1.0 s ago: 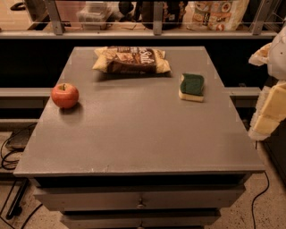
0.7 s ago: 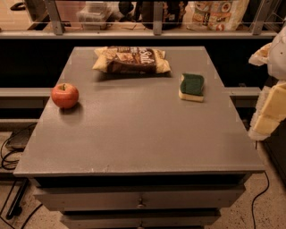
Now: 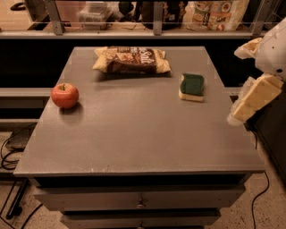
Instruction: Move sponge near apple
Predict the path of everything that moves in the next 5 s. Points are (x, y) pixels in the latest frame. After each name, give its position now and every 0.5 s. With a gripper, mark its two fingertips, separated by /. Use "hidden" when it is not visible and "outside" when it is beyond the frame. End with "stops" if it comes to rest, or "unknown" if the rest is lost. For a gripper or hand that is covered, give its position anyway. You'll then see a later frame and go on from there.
green and yellow sponge: (192, 88) (192, 88) (192, 88) (192, 88) (192, 88) (192, 88) (192, 88) (191, 86) (190, 83) (180, 69) (174, 59)
robot gripper: (234, 121)/(237, 53) (219, 104)/(232, 45) (212, 96)/(228, 43) (207, 95)/(223, 45) (201, 94)/(218, 51) (196, 94)/(213, 57) (192, 99)/(209, 65) (190, 98)/(201, 72) (189, 96)/(197, 73) (182, 83)/(189, 56) (178, 74)/(183, 45)

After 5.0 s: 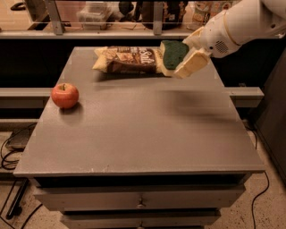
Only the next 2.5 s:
green and yellow sponge: (174, 59) (153, 68) (132, 78) (116, 87) (111, 94) (106, 101)
robot gripper: (178, 74)/(183, 45) (159, 84)/(161, 53) (140, 94)/(140, 62) (125, 102)/(123, 68) (119, 109)/(118, 66) (112, 115)/(113, 65)

